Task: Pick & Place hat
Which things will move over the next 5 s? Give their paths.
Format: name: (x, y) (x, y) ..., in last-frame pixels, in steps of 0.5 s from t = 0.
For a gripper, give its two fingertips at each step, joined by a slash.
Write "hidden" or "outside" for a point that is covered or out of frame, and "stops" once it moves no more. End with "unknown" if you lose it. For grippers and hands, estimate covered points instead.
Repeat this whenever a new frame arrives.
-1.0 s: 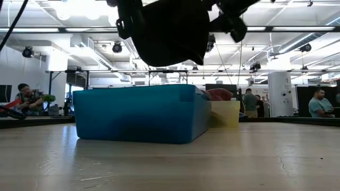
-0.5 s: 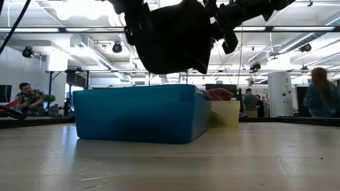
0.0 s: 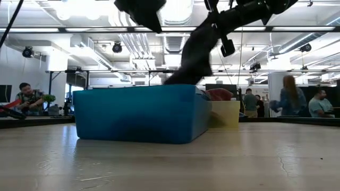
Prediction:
dark green cap: (193, 59) (180, 39) (173, 40) (169, 53) (166, 65) (166, 74) (165, 78) (165, 81) (165, 89) (149, 89) (148, 88)
blue plastic bin: (142, 114) (142, 114) (142, 114) (142, 114) (142, 114) (142, 114) (142, 114) (142, 114) (143, 114) (129, 114) (124, 114)
robot's left gripper: (155, 29)/(158, 32) outside outside outside outside outside outside outside outside outside outside
robot's right gripper: (190, 36)/(190, 36) (188, 7)/(188, 7) (172, 2)/(172, 2) (156, 23)/(156, 23) (158, 58)/(158, 58) (163, 58)/(163, 67) (170, 52)/(171, 60) (207, 84)/(206, 88) (204, 103)/(205, 105) (185, 107)/(187, 109) (209, 83)/(209, 87)

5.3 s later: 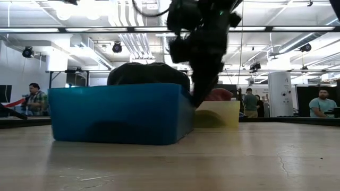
dark green cap: (147, 88) (123, 88) (114, 88) (114, 88) (116, 88) (127, 93) (117, 90) stops
blue plastic bin: (122, 114) (89, 114) (79, 114) (79, 114) (84, 114) (109, 114) (101, 114) stops
yellow plastic bin: (205, 114) (205, 114) (205, 114) (206, 114) (214, 114) (228, 114) stops
robot's left gripper: (80, 2)/outside (51, 58)/(55, 54) (20, 41)/(20, 33) outside (30, 91)/(30, 85) (78, 94)/(80, 91) (61, 59)/(59, 52) outside outside outside (71, 4)/outside
robot's right gripper: (198, 101)/(198, 104) (163, 101)/(166, 105) (194, 92)/(194, 92) (199, 107)/(198, 107) (208, 100)/(205, 102) (216, 92)/(210, 96) (207, 64)/(202, 69) (235, 4)/(230, 13) outside outside outside/(283, 8)

